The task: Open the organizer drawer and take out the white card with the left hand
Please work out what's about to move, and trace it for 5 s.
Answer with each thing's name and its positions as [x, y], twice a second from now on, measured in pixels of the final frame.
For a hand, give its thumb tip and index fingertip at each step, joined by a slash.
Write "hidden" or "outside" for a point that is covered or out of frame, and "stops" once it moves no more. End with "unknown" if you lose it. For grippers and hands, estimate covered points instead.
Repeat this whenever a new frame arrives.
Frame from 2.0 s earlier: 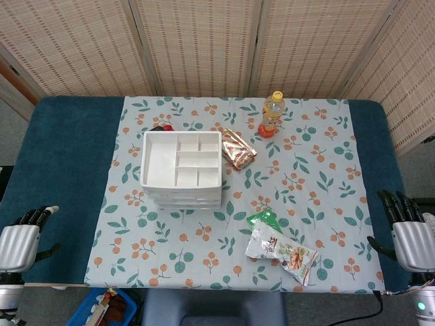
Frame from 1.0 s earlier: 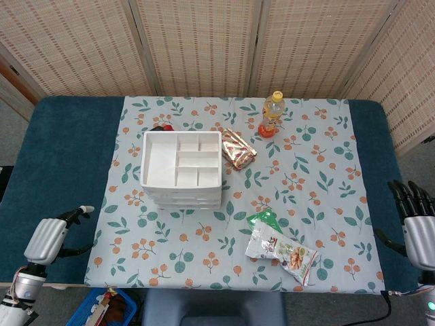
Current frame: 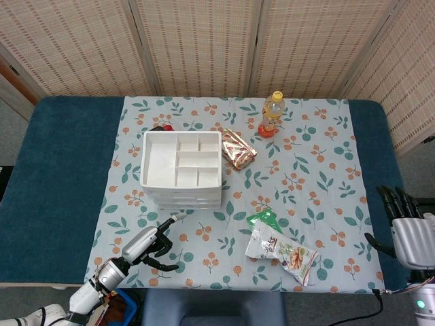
clear plastic drawer: [182, 174] [182, 174] [182, 174] [182, 174] [182, 174] [183, 173] [185, 175] [186, 177] [186, 182] [188, 187] [186, 187]
left robot hand: [178, 267]/[186, 215] [195, 261]/[196, 210] [200, 252]/[196, 202] [198, 247]/[192, 198] [199, 242]/[192, 197] [200, 236]/[194, 194] [201, 232]/[197, 195] [200, 233]/[198, 197] [198, 239]/[196, 203] [198, 246]/[196, 209] [192, 250]/[189, 211]
right robot hand: [366, 234]/[379, 188] [365, 233]/[377, 186] [367, 234]/[380, 187] [368, 234]/[382, 187] [370, 235]/[385, 188] stops

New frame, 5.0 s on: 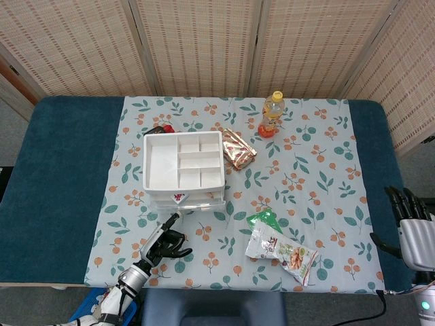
white mahjong tile card: [179, 196] [178, 196] [178, 196] [178, 196] [178, 196] [179, 198] [179, 208] [179, 215] stops
clear plastic drawer: [186, 187] [186, 186] [186, 186] [186, 186] [186, 186] [186, 188] [186, 198] [186, 205] stops
short wooden pencil: [205, 189] [204, 189] [204, 189] [204, 189] [204, 189] [205, 190] [200, 201] [197, 210] stops
small black cap: hidden hidden hidden hidden hidden hidden [209, 200] [210, 209] stops
left robot hand: [192, 250]/[189, 211] [170, 256]/[171, 218] [156, 254]/[160, 216] [155, 244]/[162, 200] [158, 244]/[168, 201] [164, 244]/[172, 207] [162, 250]/[170, 217] [159, 259]/[168, 223] [153, 263]/[168, 218] [148, 244]/[162, 214] [159, 223]/[179, 206]
right robot hand: [372, 234]/[386, 188] [378, 230]/[395, 182] [379, 228]/[397, 180] [373, 232]/[388, 185] [372, 231]/[387, 184] [376, 232]/[390, 185] [376, 232]/[390, 185] [377, 231]/[392, 184] [382, 226]/[398, 179] stops

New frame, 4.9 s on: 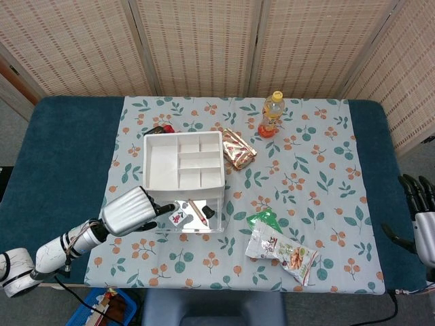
white mahjong tile card: [178, 217] [178, 217] hidden hidden hidden hidden hidden hidden hidden hidden [129, 209]
left robot hand: [156, 224]/[177, 206] [167, 220]/[187, 206] [171, 222]/[190, 213] [172, 222]/[192, 215] [172, 221]/[193, 217] [173, 220]/[191, 218] [173, 219]/[188, 218] [173, 219]/[186, 217] [172, 217]/[185, 215] [162, 217]/[175, 212] [135, 214]/[148, 206]
right robot hand: [383, 225]/[400, 177] [385, 224]/[402, 175] [387, 225]/[404, 176] [388, 225]/[405, 176] [388, 225]/[406, 177] [389, 225]/[407, 177] [390, 225]/[409, 177] [391, 224]/[411, 177] [390, 224]/[410, 177] [389, 223]/[409, 176] [386, 222]/[405, 175]

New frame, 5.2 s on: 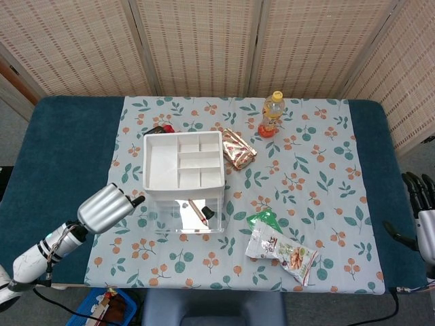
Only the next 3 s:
white mahjong tile card: [129, 209] [107, 219] [114, 235] [124, 244] [129, 247] stops
left robot hand: [124, 213]/[137, 203] [101, 225]/[114, 213] [107, 244]/[121, 228] [116, 252]/[130, 235] [114, 253]/[129, 231] [91, 238]/[99, 212] [74, 231]/[75, 204]
right robot hand: [385, 222]/[404, 175] [381, 221]/[398, 173] [381, 221]/[398, 173] [383, 221]/[401, 173] [383, 221]/[401, 173] [378, 224]/[393, 177] [369, 232]/[380, 186]

